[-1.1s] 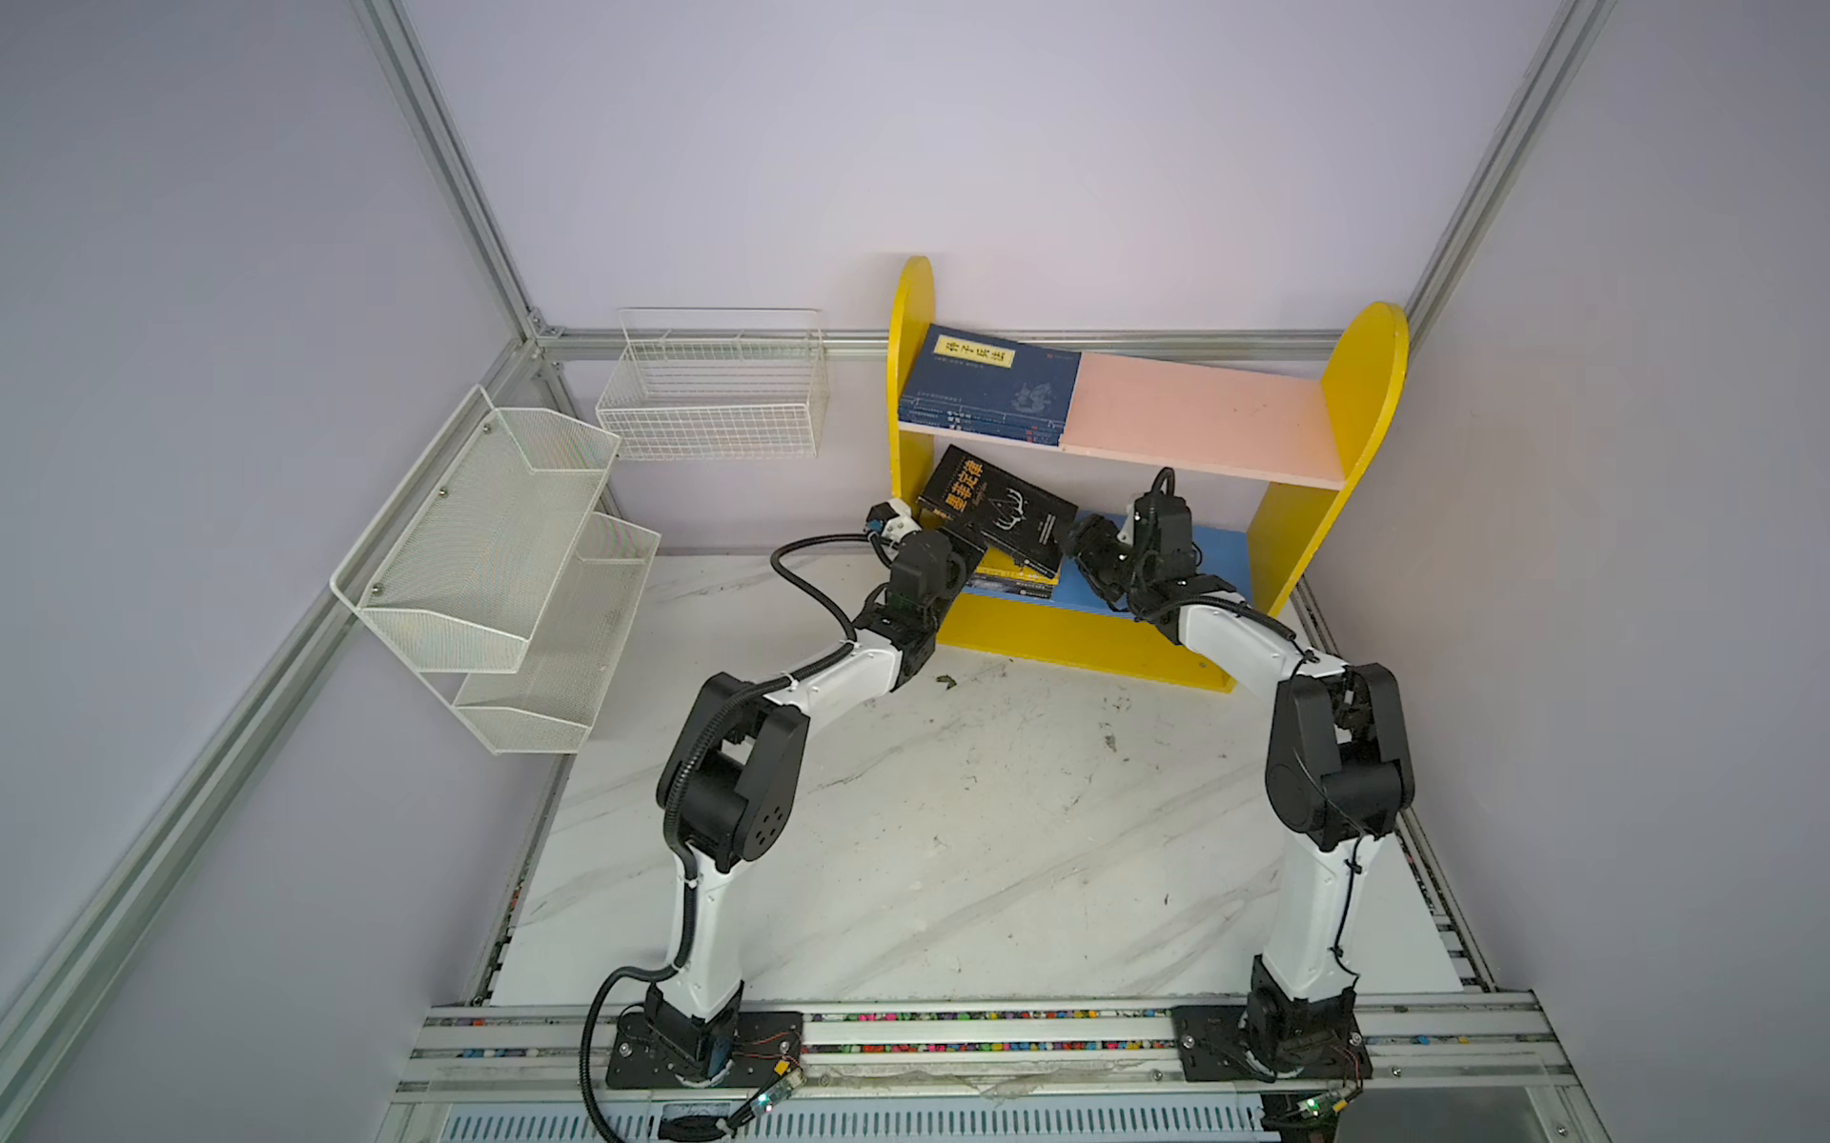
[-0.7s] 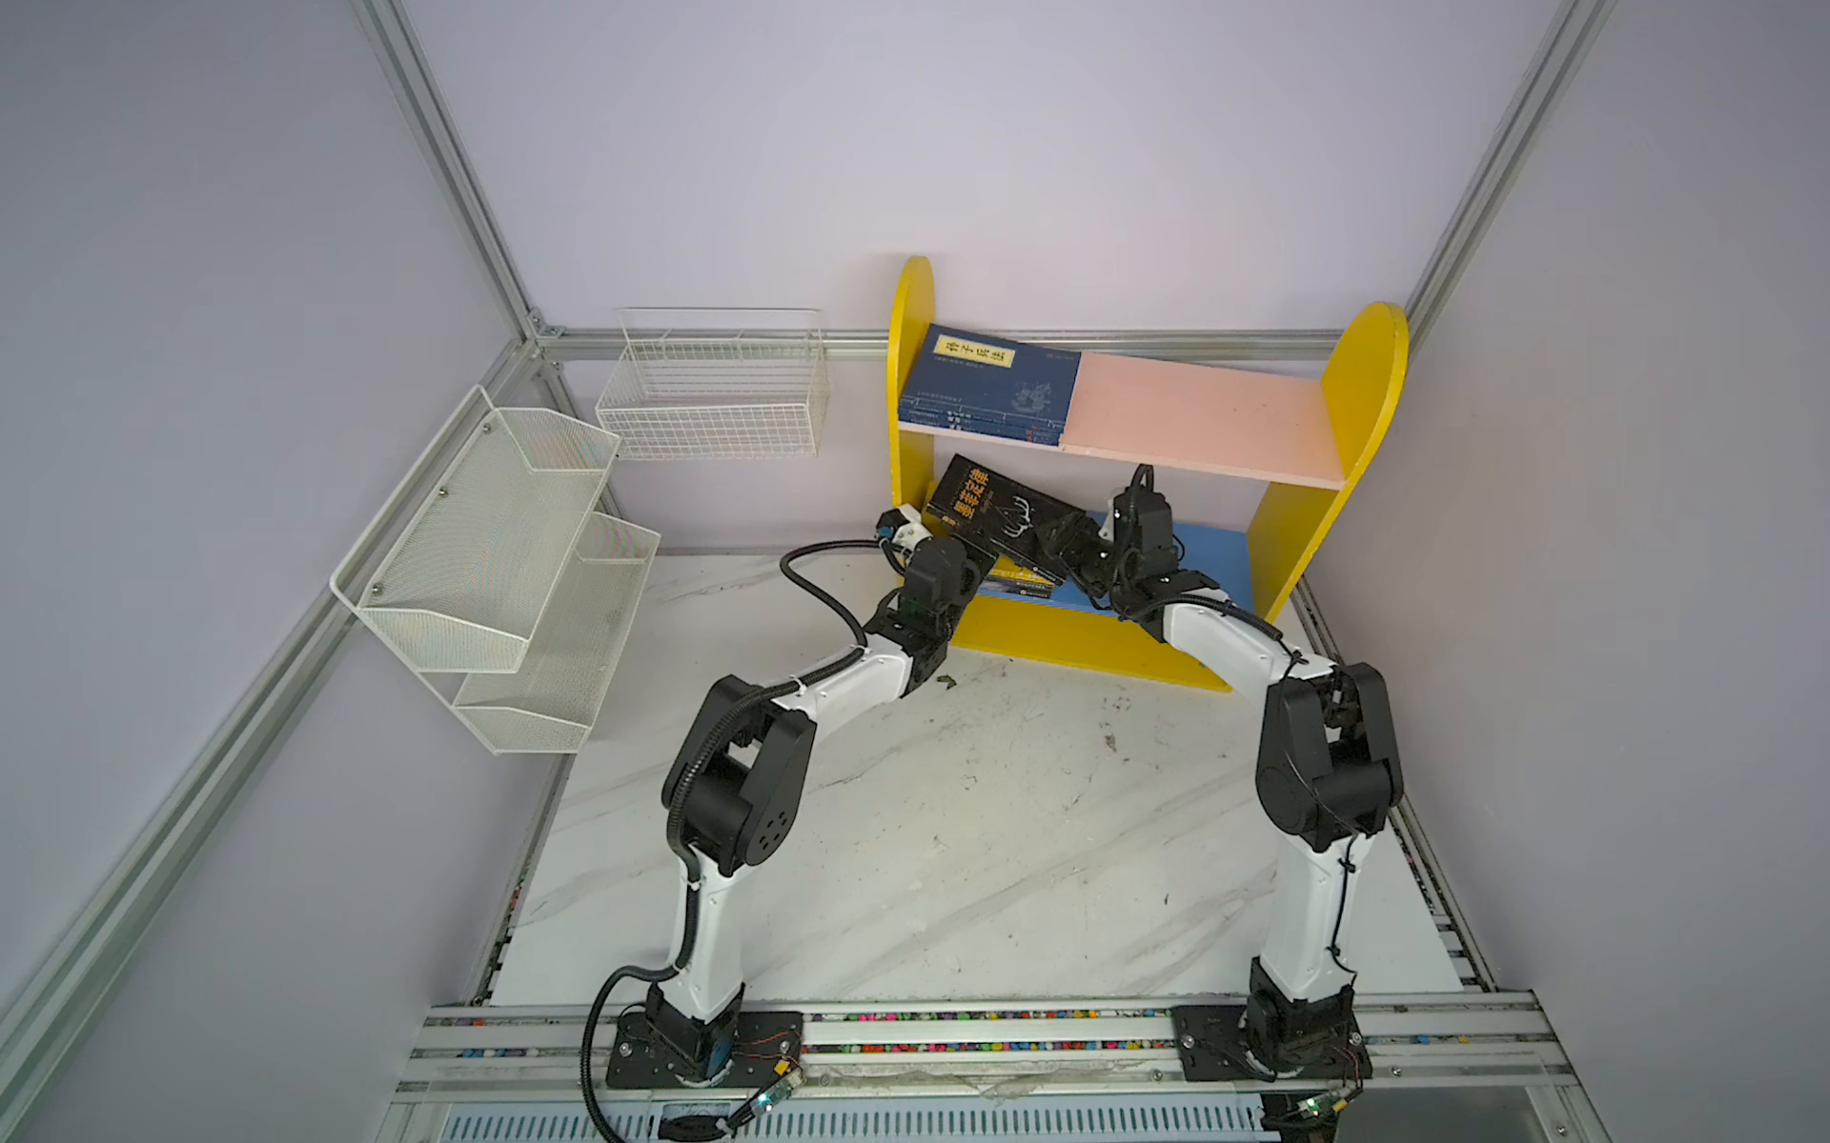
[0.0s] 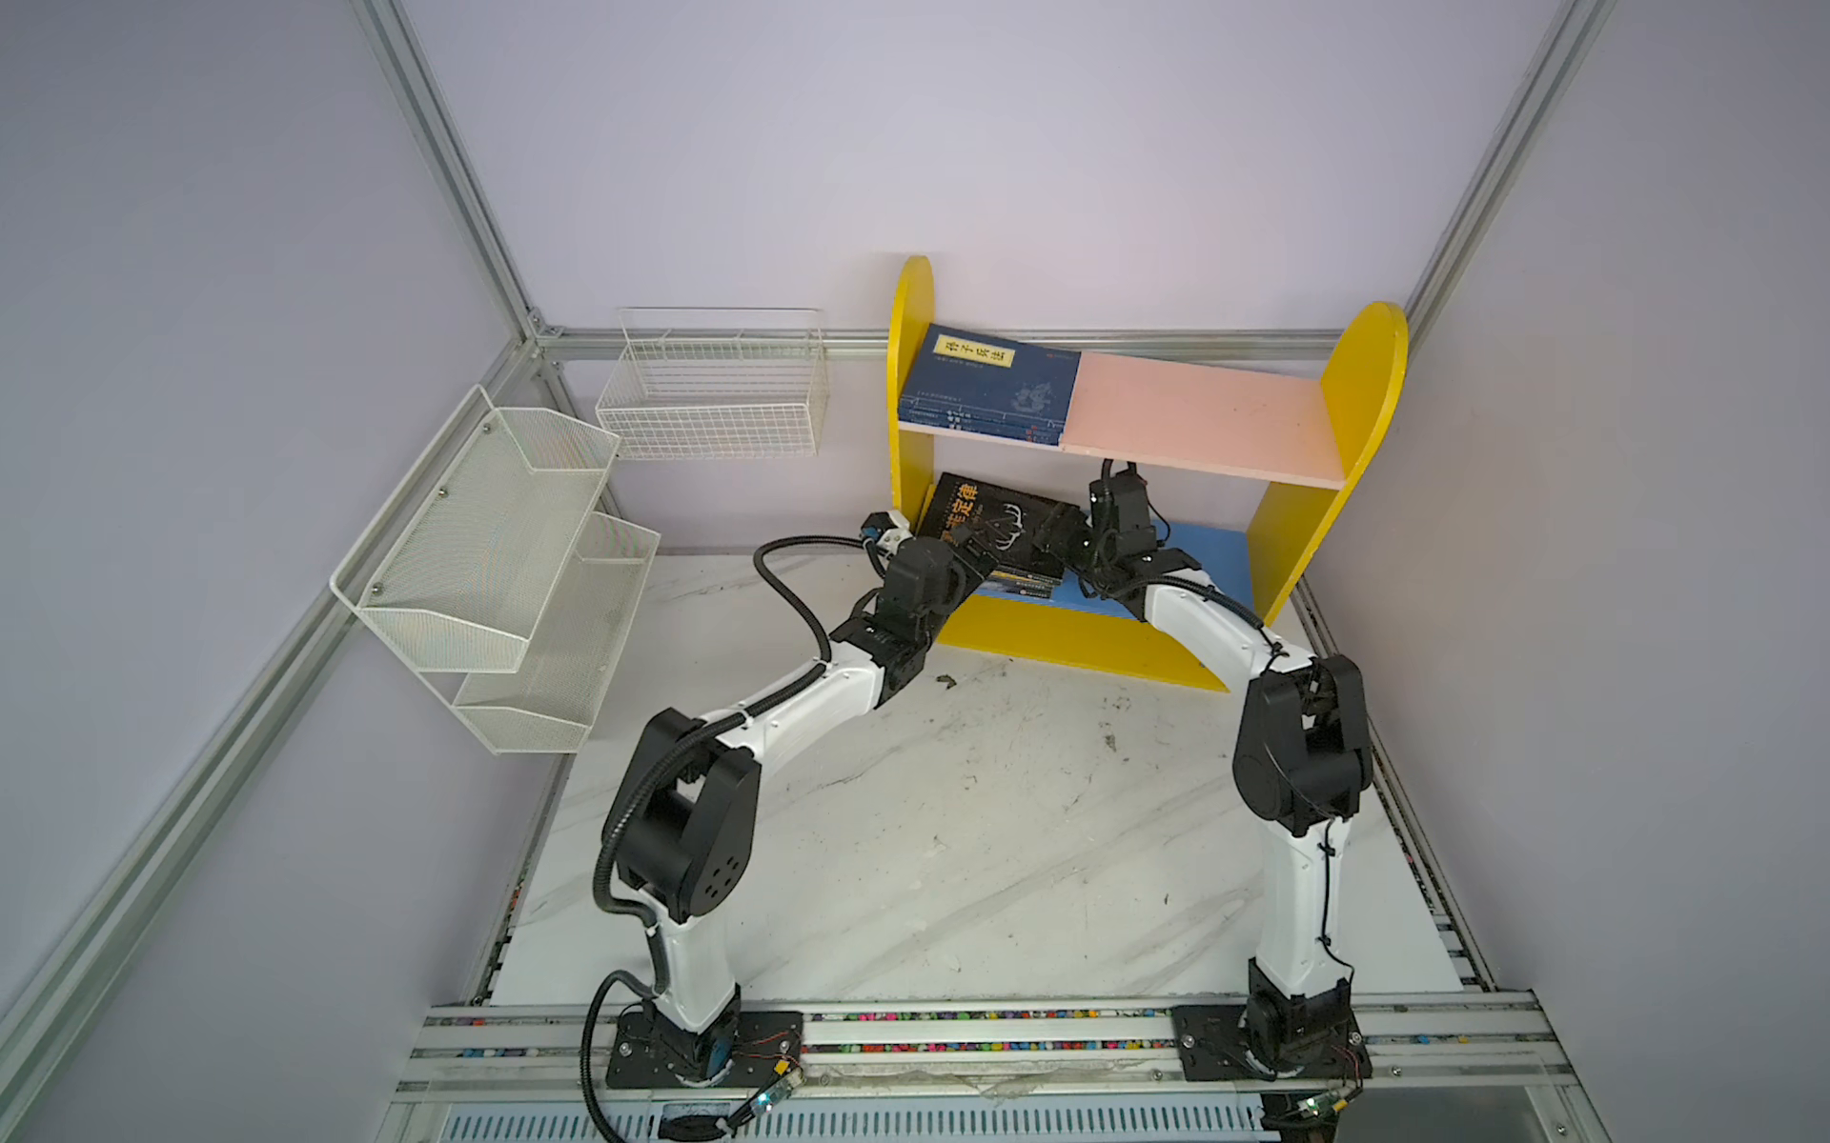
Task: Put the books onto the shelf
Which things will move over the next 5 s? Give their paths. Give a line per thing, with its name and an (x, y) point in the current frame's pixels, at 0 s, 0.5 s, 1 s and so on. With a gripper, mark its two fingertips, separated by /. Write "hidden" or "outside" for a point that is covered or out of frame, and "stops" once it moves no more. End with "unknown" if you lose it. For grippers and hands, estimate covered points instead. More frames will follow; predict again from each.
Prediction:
robot's left gripper: (945, 571)/(985, 528) (852, 590)/(903, 568) (854, 582)/(898, 558) (851, 564)/(891, 537) (850, 560)/(888, 531) (850, 560)/(887, 530) (855, 570)/(893, 541) (857, 574)/(894, 545) (804, 574)/(853, 550) (672, 703)/(744, 679) (667, 721)/(737, 702)
robot's right gripper: (1041, 520)/(1074, 545) (1044, 549)/(1088, 560) (1049, 537)/(1083, 549) (1062, 538)/(1079, 548) (1047, 528)/(1061, 536) (1038, 521)/(1066, 537) (1045, 525)/(1065, 540) (1035, 515)/(1055, 536) (1061, 526)/(1110, 556) (1157, 641)/(1223, 672) (1170, 647)/(1241, 671)

